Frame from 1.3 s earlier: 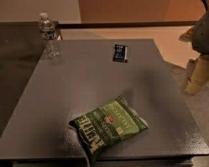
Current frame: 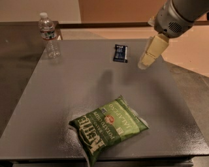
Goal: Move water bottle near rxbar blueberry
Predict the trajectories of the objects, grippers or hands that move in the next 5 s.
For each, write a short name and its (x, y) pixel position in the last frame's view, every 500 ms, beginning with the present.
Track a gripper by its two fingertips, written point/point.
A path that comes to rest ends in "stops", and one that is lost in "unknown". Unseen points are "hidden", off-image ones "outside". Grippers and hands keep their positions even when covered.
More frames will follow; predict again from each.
robot gripper: (141, 68)/(149, 22) (121, 54)/(133, 13) (103, 46)/(118, 10) (87, 44)/(105, 10) (73, 44)/(94, 14) (60, 45)/(81, 17) (48, 44)/(70, 18) (42, 43)/(63, 18) (38, 42)/(58, 17) (35, 40)/(54, 17) (37, 34)/(44, 25)

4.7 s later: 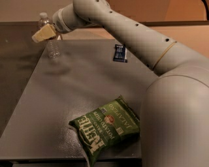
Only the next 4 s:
clear plastic water bottle: (49, 37) (50, 35) (54, 32) (67, 26) (84, 25) (98, 29) (108, 33) (111, 34) (111, 35)
robot gripper: (34, 39)/(53, 17) (39, 31)/(45, 23) (43, 25)/(48, 19) (58, 19)/(62, 13) (75, 19)/(79, 13) (91, 22)/(94, 16) (101, 25)/(104, 20) (104, 27)/(107, 22) (104, 29)/(106, 23)

